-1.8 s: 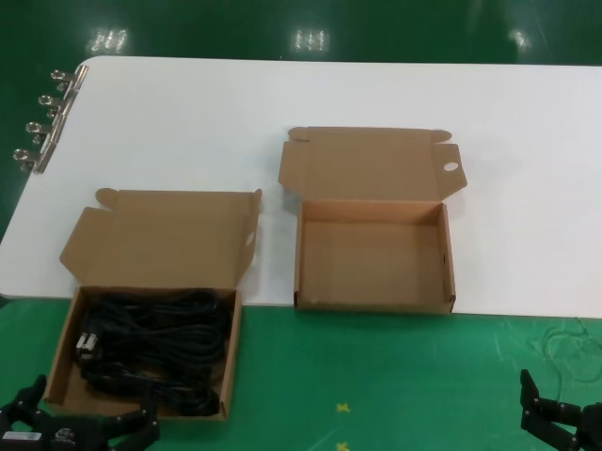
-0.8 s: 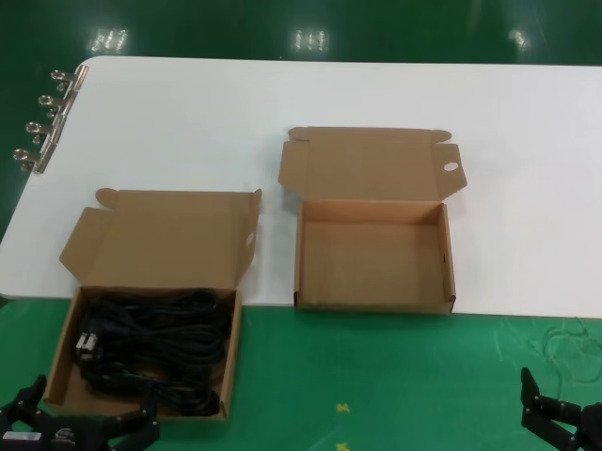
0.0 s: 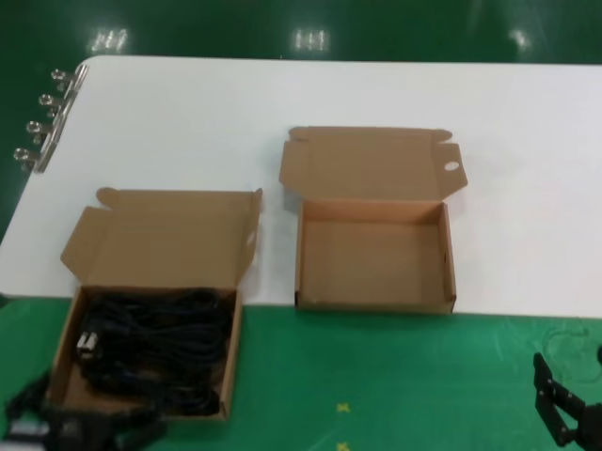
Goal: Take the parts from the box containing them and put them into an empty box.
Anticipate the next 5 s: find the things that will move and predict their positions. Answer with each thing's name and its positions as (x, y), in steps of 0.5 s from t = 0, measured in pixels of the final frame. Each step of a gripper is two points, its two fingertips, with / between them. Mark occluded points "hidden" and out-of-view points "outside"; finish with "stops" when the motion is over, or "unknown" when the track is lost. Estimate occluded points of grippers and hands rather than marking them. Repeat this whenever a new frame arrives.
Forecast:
bundled black power cord: (152, 342) (152, 342) (152, 342) (152, 342) (152, 342) (153, 342) (153, 342) (152, 337) (163, 318) (248, 285) (352, 262)
left gripper: (48, 371)/(157, 385) (83, 305)/(188, 367) (142, 257)/(167, 368) (146, 271)/(157, 371) (149, 285)/(147, 373) (150, 299)/(144, 368) (148, 314)/(145, 357) (145, 319)/(144, 346) (156, 303)/(154, 327) (241, 271)/(239, 293) (344, 248)/(343, 269)
right gripper: (537, 353)/(600, 348) (554, 348)/(580, 345) (565, 348)/(572, 347) stops

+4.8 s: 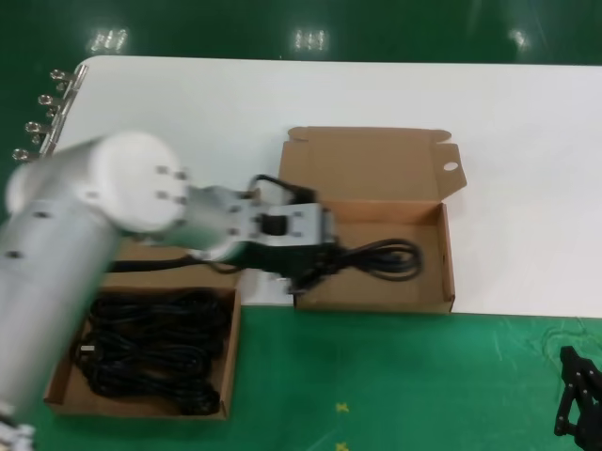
bundled black power cord: (346, 260) (360, 264) (372, 267) (375, 269) (378, 271) stops
left gripper: (339, 247)/(338, 268) (353, 250)/(351, 270) (367, 251)/(364, 275) (379, 239)/(381, 289) (391, 228)/(397, 302) (393, 231)/(414, 320) (354, 254)/(407, 331) (274, 287)/(349, 343) (166, 331)/(259, 368) (76, 367)/(182, 387) (67, 369)/(169, 385)
right gripper: (564, 348)/(571, 347) (564, 348)/(571, 347) (564, 348)/(571, 347) (564, 348)/(571, 347) (564, 348)/(571, 347) (562, 348)/(573, 346) (547, 350)/(589, 346) (534, 356)/(600, 352) (528, 364)/(600, 364) (524, 370)/(600, 374) (524, 370)/(600, 374)

